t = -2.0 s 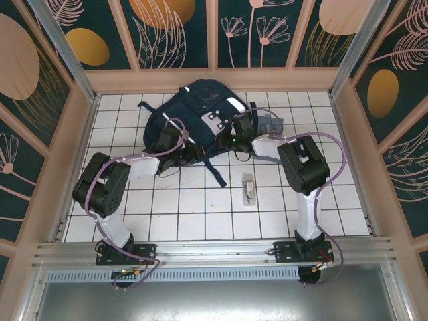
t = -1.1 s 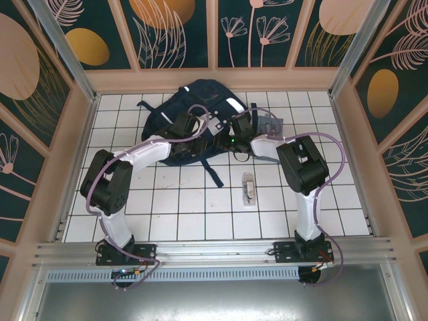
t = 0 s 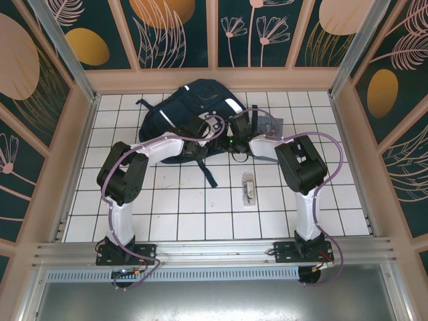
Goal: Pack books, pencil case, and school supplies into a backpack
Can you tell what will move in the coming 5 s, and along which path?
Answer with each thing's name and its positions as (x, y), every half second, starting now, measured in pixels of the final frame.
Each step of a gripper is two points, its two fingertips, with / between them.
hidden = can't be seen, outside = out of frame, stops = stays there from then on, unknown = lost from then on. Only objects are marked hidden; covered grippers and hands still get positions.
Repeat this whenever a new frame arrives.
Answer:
left gripper: (205, 154)/(202, 156) (203, 154)/(201, 157) (185, 148)/(184, 152) (198, 145)/(197, 149) (195, 152)/(192, 154) (193, 154)/(190, 156) (190, 157)/(187, 158) (182, 157)/(179, 159) (182, 156)/(179, 158) (184, 154)/(182, 157) (185, 152)/(184, 155)

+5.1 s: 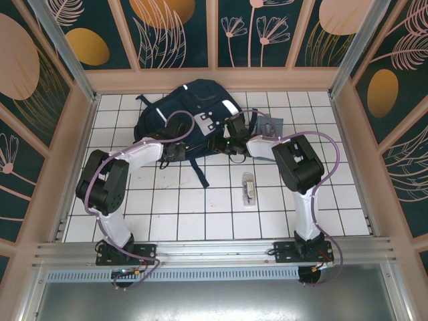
navy backpack: (189, 122) (192, 124) (195, 126) (197, 126) (198, 126) (201, 125) (200, 125) stops
left gripper: (185, 152)/(185, 155) (191, 152)/(190, 155) (196, 152)/(196, 156) (197, 151)/(197, 155) (196, 150)/(196, 153) (184, 144)/(184, 148) (199, 147)/(198, 151) (214, 153)/(213, 156) (208, 159)/(205, 160) (197, 157)/(195, 160) (176, 152)/(174, 155)
right gripper: (208, 142)/(207, 146) (214, 142)/(213, 146) (220, 141)/(219, 146) (220, 144)/(218, 149) (214, 149)/(212, 153) (219, 147)/(217, 151) (218, 146)/(217, 150) (217, 146)/(215, 150) (215, 147)/(213, 151) stops

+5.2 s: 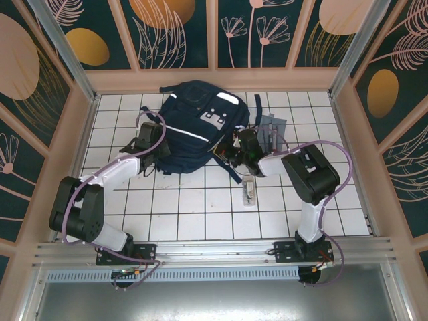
navy backpack: (199, 126) (190, 128) (195, 126) stops
left gripper: (167, 150)/(166, 153) (175, 149)/(176, 152) (200, 145)/(201, 148) (205, 145)/(207, 149) (184, 145)/(186, 149) (168, 142)/(169, 145) (158, 137)/(159, 142) (169, 132)/(170, 140) (192, 136)/(192, 142) (211, 142)/(209, 147) (214, 146)/(211, 152)
right gripper: (215, 148)/(213, 152) (226, 129)/(225, 133) (229, 132)/(226, 137) (223, 144)/(221, 149) (222, 145)/(220, 149) (221, 143)/(219, 147) (222, 142)/(220, 146) (230, 132)/(227, 138) (247, 130)/(244, 136) (262, 134)/(259, 140) (260, 133)/(257, 139)

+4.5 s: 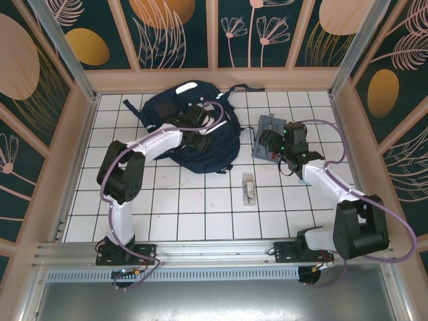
navy backpack: (194, 125) (194, 125) (191, 122) (193, 124) (196, 126) (200, 129) stops
gray mesh pencil pouch: (270, 139) (270, 139) (270, 139) (269, 139) (268, 139) (266, 139) (263, 139) (243, 139) (223, 141) stops
left gripper: (211, 142)/(209, 147) (214, 146)/(211, 152) (209, 148)/(205, 151) (211, 141)/(209, 144) (213, 133)/(211, 136) (214, 124)/(213, 127) (214, 119)/(214, 122) (213, 117)/(213, 120) (209, 114)/(210, 117) (215, 114)/(216, 117) (216, 115)/(216, 119)
right gripper: (262, 134)/(259, 140) (260, 133)/(257, 139) (259, 134)/(256, 140) (266, 129)/(263, 137) (267, 129)/(265, 136) (265, 132)/(265, 137) (260, 133)/(261, 136) (239, 130)/(239, 134) (221, 126)/(222, 130) (241, 139)/(239, 146) (235, 141)/(234, 146)

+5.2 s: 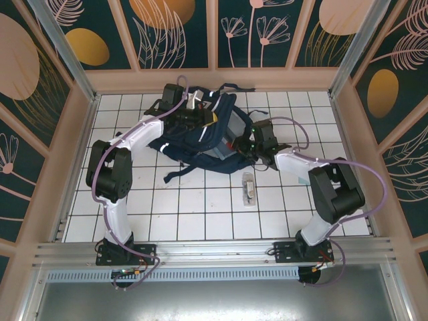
navy backpack: (200, 131) (201, 132) (199, 131) (199, 132) (199, 132) (200, 132) (200, 132) (203, 131) (204, 128) (205, 124) (204, 122)
left gripper: (216, 116)/(217, 119) (217, 116)/(217, 119) (215, 115)/(216, 118) (215, 114)/(216, 117) (217, 113)/(218, 117) (220, 112)/(221, 116) (223, 111)/(224, 115) (222, 102)/(212, 118) (209, 112)/(205, 124) (196, 122)/(197, 131) (193, 121)/(192, 132)
right gripper: (233, 142)/(232, 146) (225, 137)/(224, 141) (224, 131)/(223, 136) (223, 136)/(222, 141) (222, 143)/(221, 148) (225, 144)/(224, 150) (228, 145)/(227, 151) (212, 153)/(212, 160) (206, 150)/(205, 155) (200, 147)/(198, 150) (201, 144)/(200, 148)

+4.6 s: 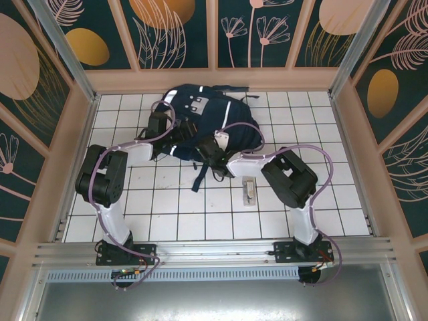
navy backpack: (205, 123) (204, 122) (203, 121) (197, 120) (194, 122) (194, 123) (196, 123) (197, 124) (201, 125) (205, 126) (209, 128)
left gripper: (193, 124)/(195, 132) (193, 120)/(191, 132) (193, 116)/(187, 132) (188, 128)/(180, 150) (188, 135)/(185, 147) (189, 136)/(188, 145) (190, 137)/(190, 144) (192, 137)/(192, 143) (196, 139)/(195, 144) (197, 136)/(194, 143) (192, 126)/(186, 139)
right gripper: (198, 146)/(197, 149) (202, 144)/(201, 148) (205, 142)/(205, 146) (202, 140)/(201, 144) (199, 144)/(198, 148) (196, 144)/(195, 148) (194, 144)/(193, 148) (196, 145)/(195, 149) (214, 149)/(214, 153) (219, 152)/(219, 156) (205, 153)/(205, 157)

